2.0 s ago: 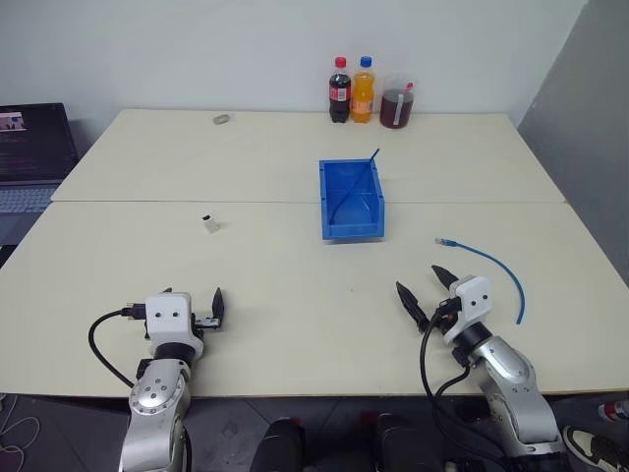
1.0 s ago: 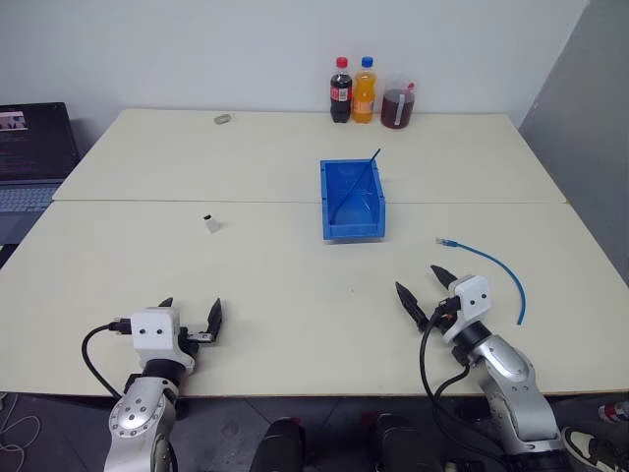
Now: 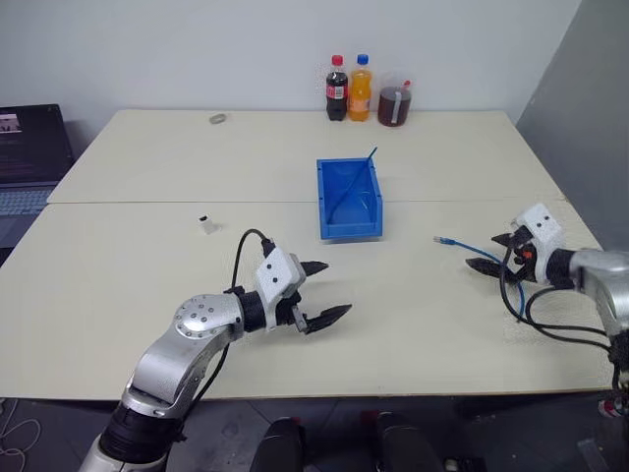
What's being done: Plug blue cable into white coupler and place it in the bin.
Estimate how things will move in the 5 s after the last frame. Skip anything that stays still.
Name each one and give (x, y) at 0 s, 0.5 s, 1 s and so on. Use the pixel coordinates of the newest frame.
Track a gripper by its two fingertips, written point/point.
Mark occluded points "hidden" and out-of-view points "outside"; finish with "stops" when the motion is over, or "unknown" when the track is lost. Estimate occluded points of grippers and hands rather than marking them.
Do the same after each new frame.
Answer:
blue ethernet cable: (497, 264) (501, 264) (494, 272) (398, 293) (361, 297) (358, 296) (360, 296) (361, 290) (381, 274) (410, 249) (417, 247)
left gripper: (328, 265)/(352, 306) (339, 268)/(361, 311) (337, 279)/(358, 322) (263, 308)/(285, 344) (227, 305)/(253, 334) (259, 295)/(284, 324) (283, 291)/(299, 315) (294, 301)/(300, 311) (310, 300)/(314, 305) (330, 286)/(334, 292) (333, 285)/(338, 290)
right gripper: (465, 261)/(491, 238) (456, 261)/(471, 242) (463, 255)/(466, 251) (356, 284)/(358, 280) (316, 300)/(316, 293) (346, 325)/(343, 294) (360, 323)/(361, 288) (363, 316)/(369, 281) (363, 321)/(371, 289) (353, 317)/(362, 292) (340, 289)/(349, 276)

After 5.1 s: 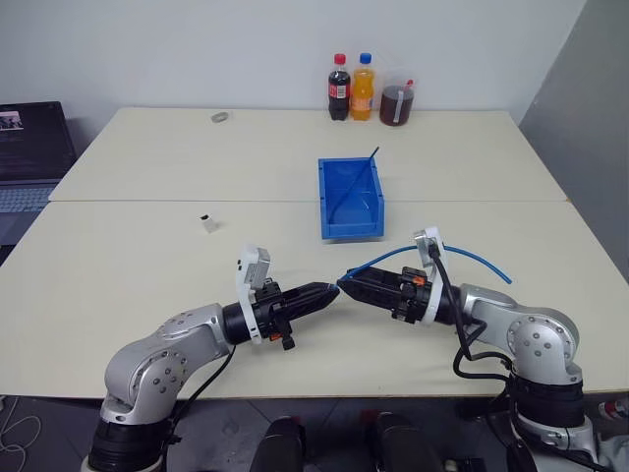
white coupler: (210, 224) (210, 224) (210, 224) (210, 224) (210, 224) (210, 224) hidden hidden hidden (267, 265) (297, 305)
left gripper: (334, 284)/(339, 290) (334, 286)/(338, 292) (335, 288)/(340, 295) (279, 278)/(300, 285) (210, 264)/(249, 265) (183, 241)/(225, 239) (189, 233)/(223, 229) (195, 225)/(220, 219) (220, 232)/(231, 231) (261, 257)/(271, 265) (301, 299)/(306, 316)
right gripper: (337, 283)/(346, 272) (335, 282)/(340, 276) (338, 283)/(341, 278) (337, 283)/(339, 277) (338, 278)/(340, 272) (336, 275)/(339, 270) (337, 275)/(339, 270) (337, 275)/(339, 270) (341, 278)/(343, 273) (349, 287)/(352, 281) (345, 296)/(348, 288)

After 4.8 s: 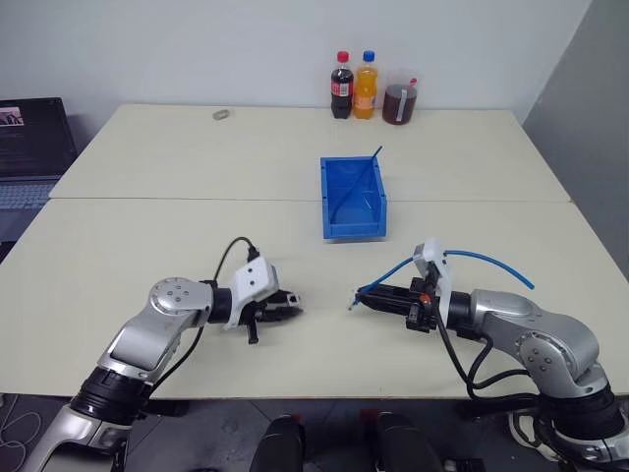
blue ethernet cable: (437, 253) (404, 245) (374, 255) (372, 257) (364, 257) (353, 256) (343, 254) (340, 257) (348, 254) (395, 187) (393, 152)
white coupler: (293, 300) (304, 313) (305, 313) (305, 312) (304, 313) (302, 315) (300, 317) (299, 321) (300, 322) (321, 254) (335, 209)
left gripper: (296, 294)/(303, 311) (309, 306)/(312, 324) (309, 305)/(313, 324) (309, 304)/(313, 324) (308, 305)/(312, 324) (307, 307)/(310, 326) (305, 309)/(308, 329) (305, 312)/(308, 331) (304, 307)/(308, 336) (291, 260)/(306, 294) (287, 209)/(311, 240)
right gripper: (356, 297)/(359, 289) (329, 294)/(331, 285) (306, 303)/(308, 294) (306, 305)/(307, 296) (302, 306)/(303, 297) (298, 309)/(299, 300) (294, 312)/(295, 303) (293, 314)/(294, 306) (297, 313)/(299, 304) (326, 241)/(329, 234) (346, 188)/(349, 184)

